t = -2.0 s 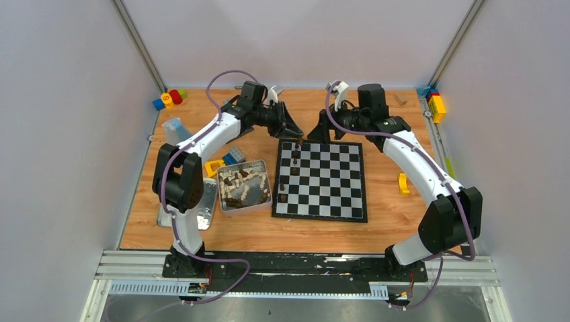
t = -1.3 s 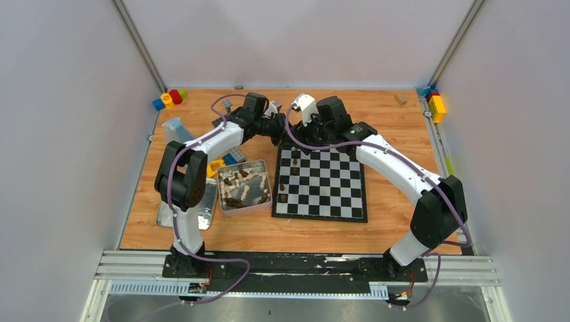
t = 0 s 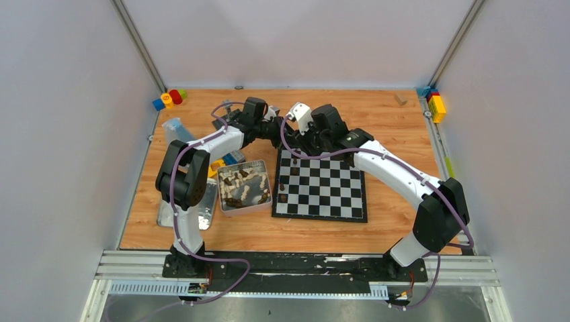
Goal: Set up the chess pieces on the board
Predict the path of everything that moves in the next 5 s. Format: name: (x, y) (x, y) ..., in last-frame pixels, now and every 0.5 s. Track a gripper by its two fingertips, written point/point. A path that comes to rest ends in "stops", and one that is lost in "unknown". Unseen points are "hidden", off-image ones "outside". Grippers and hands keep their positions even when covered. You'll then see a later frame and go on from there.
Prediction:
robot's left gripper: (306, 144)/(307, 142) (305, 145)/(306, 142) (295, 148)/(302, 136) (242, 128)/(254, 117) (220, 126)/(238, 122) (199, 120)/(223, 121) (192, 122)/(216, 122) stops
robot's right gripper: (302, 149)/(307, 144) (304, 148)/(307, 144) (305, 146)/(307, 142) (293, 141)/(295, 138) (285, 155)/(287, 152) (283, 161)/(285, 159) (282, 167)/(283, 164) (283, 170)/(284, 167) (284, 174)/(285, 171) (285, 178)/(286, 175) (284, 178)/(285, 175)

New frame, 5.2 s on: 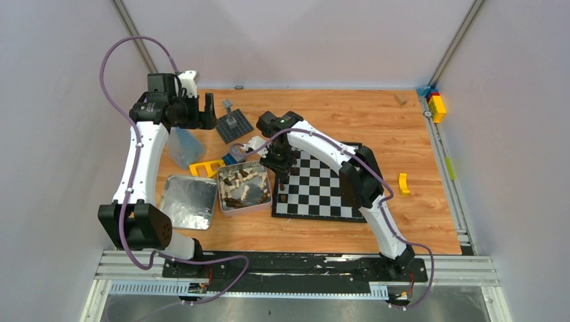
robot's left gripper: (193, 122)/(216, 123) (193, 122)/(216, 123) (193, 122)/(217, 123) (199, 125)/(221, 128) (226, 157)/(240, 169) (240, 171)/(249, 182) (260, 182)/(266, 193) (263, 191)/(268, 200) (264, 193)/(265, 196) (258, 185)/(260, 187) (260, 179)/(261, 182)
robot's right gripper: (284, 179)/(285, 176) (284, 180)/(286, 174) (284, 179)/(286, 172) (281, 165)/(285, 157) (301, 149)/(306, 143) (306, 156)/(311, 151) (309, 157)/(313, 152) (310, 159)/(315, 154) (310, 159)/(314, 154) (309, 160)/(313, 155) (288, 155)/(292, 150)

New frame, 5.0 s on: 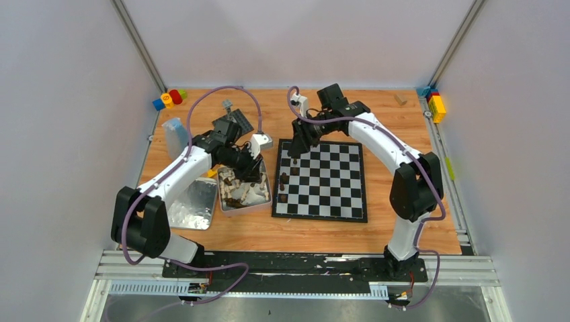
robot's left gripper: (260, 179)/(261, 181) (260, 177)/(262, 179) (260, 176)/(261, 179) (260, 176)/(261, 179) (258, 178)/(260, 181) (258, 177)/(260, 180) (256, 176)/(259, 181) (253, 172)/(261, 186) (240, 159)/(249, 170) (235, 156)/(246, 166) (235, 156)/(245, 166)
robot's right gripper: (288, 155)/(291, 151) (268, 165)/(271, 163) (262, 169)/(265, 168) (259, 170)/(262, 170) (258, 172)/(260, 172) (258, 175)/(259, 175) (260, 173)/(261, 173) (264, 169)/(265, 169) (276, 156)/(278, 155) (289, 140)/(291, 139) (288, 159)/(289, 157)

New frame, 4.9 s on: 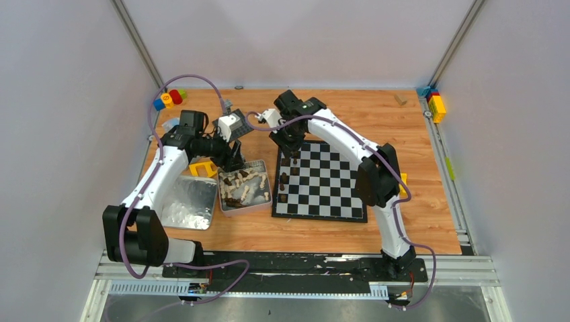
small brown chess piece: (285, 160) (284, 164) (286, 167) (285, 165) (288, 152) (290, 136) (286, 139) stops
robot's left gripper: (235, 156)/(245, 166) (234, 156)/(245, 166) (234, 156)/(245, 166) (234, 157)/(245, 166) (239, 156)/(249, 165) (254, 144)/(261, 149) (278, 139)/(281, 140) (282, 142)/(283, 142) stops
robot's right gripper: (288, 157)/(290, 155) (287, 162)/(288, 160) (287, 165)/(288, 163) (287, 164)/(288, 162) (289, 151)/(291, 149) (296, 133)/(297, 133) stops

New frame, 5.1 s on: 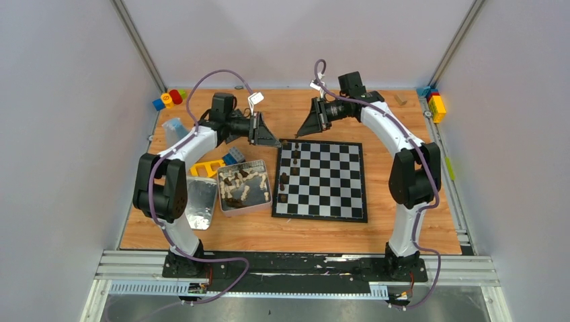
small brown chess piece: (283, 143) (280, 175) (278, 204) (281, 205) stops
robot's left gripper: (281, 145)/(281, 145) (275, 184)/(276, 186) (276, 203)/(276, 205) (280, 206)/(280, 208) (279, 208)/(280, 210) (280, 208)/(281, 210) (281, 207)/(281, 209) (280, 204)/(282, 212) (282, 192)/(285, 205) (258, 159)/(267, 172) (223, 144)/(239, 150)
robot's right gripper: (299, 133)/(300, 133) (325, 130)/(326, 129) (330, 146)/(332, 146) (335, 147)/(337, 146) (336, 146)/(338, 145) (336, 146)/(338, 145) (336, 147)/(338, 146) (336, 147)/(338, 146) (337, 147)/(338, 146) (319, 147)/(321, 146) (298, 170)/(299, 168)

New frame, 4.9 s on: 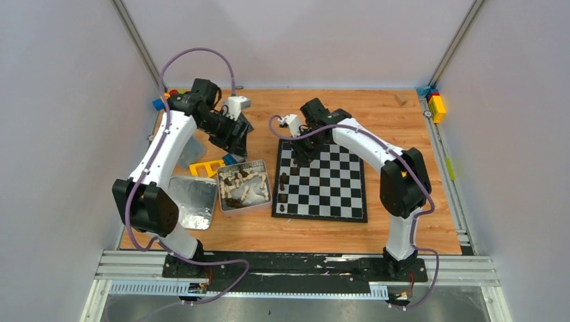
robot's left gripper: (233, 148)/(247, 156) (206, 141)/(224, 142) (207, 140)/(224, 142) (207, 141)/(225, 142) (208, 142)/(226, 143) (208, 143)/(226, 145) (209, 145)/(226, 147) (220, 155)/(235, 164) (233, 163)/(243, 173) (230, 171)/(236, 178) (228, 177)/(233, 183)
robot's right gripper: (300, 164)/(302, 163) (297, 177)/(299, 175) (295, 178)/(297, 177) (296, 179)/(297, 177) (295, 179)/(296, 177) (294, 180)/(296, 177) (294, 175)/(297, 170) (313, 152)/(317, 148) (326, 158)/(329, 156) stops

